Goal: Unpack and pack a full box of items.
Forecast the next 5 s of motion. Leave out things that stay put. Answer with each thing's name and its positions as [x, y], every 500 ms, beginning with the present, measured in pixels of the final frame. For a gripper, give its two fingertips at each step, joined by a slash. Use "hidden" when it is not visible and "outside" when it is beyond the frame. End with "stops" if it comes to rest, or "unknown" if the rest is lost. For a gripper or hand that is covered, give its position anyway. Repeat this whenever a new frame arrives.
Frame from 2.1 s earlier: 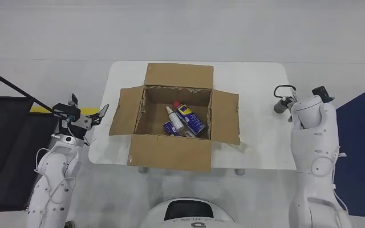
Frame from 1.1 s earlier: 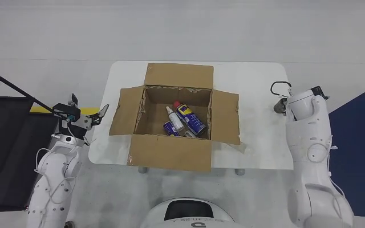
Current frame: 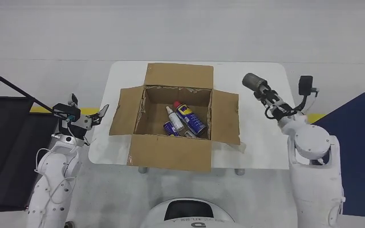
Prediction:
dark metal cylinder: [254, 83] [203, 100] [180, 108] [164, 113] [158, 122] [156, 127] [156, 127] [156, 127] [152, 128] stops
brown cardboard box: [175, 117] [175, 117] [175, 117] [175, 117] [175, 117] [175, 117] [175, 117] [175, 117] [170, 120] [167, 120] [164, 121]
robot's left gripper: [72, 95]/[110, 106] [72, 95]/[110, 106] [72, 95]/[110, 106] [72, 95]/[110, 106] [72, 95]/[110, 106] [72, 95]/[110, 106] [72, 95]/[110, 106] [72, 95]/[110, 106] [72, 95]/[110, 106] [72, 95]/[110, 106] [52, 99]/[93, 108]
robot's right gripper: [259, 85]/[259, 86] [205, 101]/[205, 101] [178, 106]/[179, 106] [168, 109]/[169, 109] [152, 110]/[177, 106] [173, 99]/[200, 97] [233, 85]/[244, 96] [227, 90]/[239, 102] [236, 88]/[233, 101] [212, 76]/[214, 94] [178, 84]/[193, 97]

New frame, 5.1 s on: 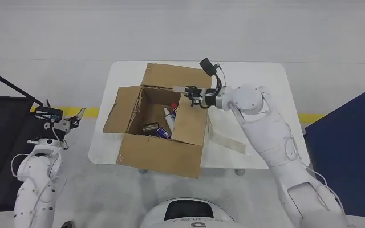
brown cardboard box: [163, 121] [163, 121] [163, 121] [167, 120] [172, 121] [174, 121] [174, 121] [174, 121] [174, 121] [174, 121] [176, 115]
robot's left gripper: [45, 101]/[87, 110] [75, 104]/[106, 118] [88, 103]/[116, 119] [97, 98]/[123, 115] [116, 89]/[143, 114] [128, 90]/[152, 115] [122, 90]/[148, 116] [125, 87]/[151, 115] [95, 100]/[124, 128] [115, 117]/[132, 148] [115, 105]/[135, 137]
robot's right gripper: [173, 88]/[191, 99] [169, 90]/[191, 98] [172, 90]/[193, 100] [178, 86]/[197, 97] [229, 73]/[231, 89] stops

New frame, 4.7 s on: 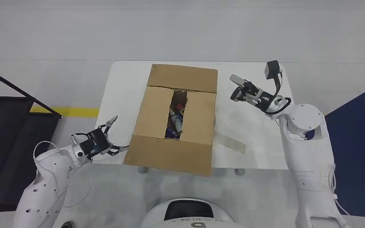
brown cardboard box: [173, 121] [177, 111] [177, 111] [177, 111] [175, 109] [174, 114] [174, 118] stops
robot's left gripper: [117, 115]/[134, 148] [115, 98]/[138, 127] [119, 95]/[142, 122] [118, 98]/[141, 124] [120, 100]/[143, 126] [118, 100]/[142, 126] [105, 94]/[134, 119] [95, 90]/[127, 116] [122, 81]/[149, 105] [125, 86]/[150, 109] [125, 85]/[151, 108]
robot's right gripper: [230, 75]/[232, 91] [230, 75]/[232, 91] [224, 69]/[233, 88] [207, 69]/[217, 88] [216, 57]/[217, 79] [206, 60]/[211, 81] [216, 55]/[209, 79] [203, 76]/[208, 95] [211, 79]/[213, 96] [228, 75]/[222, 91] [219, 98]/[228, 101]

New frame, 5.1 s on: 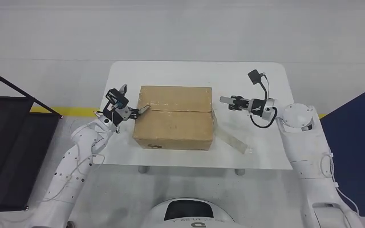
clear packing tape strip: [229, 138] [229, 138] [225, 138] [224, 129] [222, 120] [220, 111] [218, 119] [222, 100] [230, 93] [214, 99] [200, 106]
robot's right gripper: [219, 98]/[228, 101] [212, 120]/[230, 109] [211, 129]/[229, 114] [206, 111]/[226, 103] [218, 96]/[238, 94] [228, 96]/[249, 95] [218, 123]/[242, 111] [210, 106]/[231, 100] [219, 90]/[238, 91] [204, 97]/[233, 94] [189, 102]/[221, 96]

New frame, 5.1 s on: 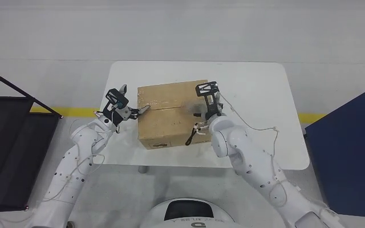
clear packing tape strip: [197, 107] [191, 104] [194, 103] [199, 109] [194, 113] [190, 116] [187, 117] stops
robot's right gripper: [185, 103]/[217, 96] [164, 96]/[199, 86] [181, 81]/[212, 79] [179, 89]/[211, 83] [168, 87]/[204, 79] [201, 102]/[226, 96] [202, 104]/[223, 101] [202, 94]/[217, 100] [197, 95]/[210, 101] [203, 88]/[212, 97] [201, 87]/[208, 100]

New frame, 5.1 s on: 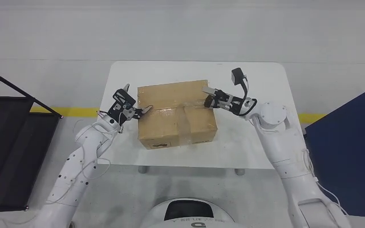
clear packing tape strip: [186, 117] [186, 117] [186, 117] [186, 117] [176, 118] [174, 118] [174, 120] [175, 108] [177, 97] stops
robot's left gripper: [127, 85]/[153, 108] [126, 82]/[152, 105] [159, 88]/[179, 121] [164, 84]/[183, 114] [151, 71]/[175, 99] [125, 66]/[156, 92] [169, 88]/[187, 120] [164, 76]/[183, 105] [124, 68]/[155, 91] [105, 80]/[138, 101] [144, 78]/[167, 107]

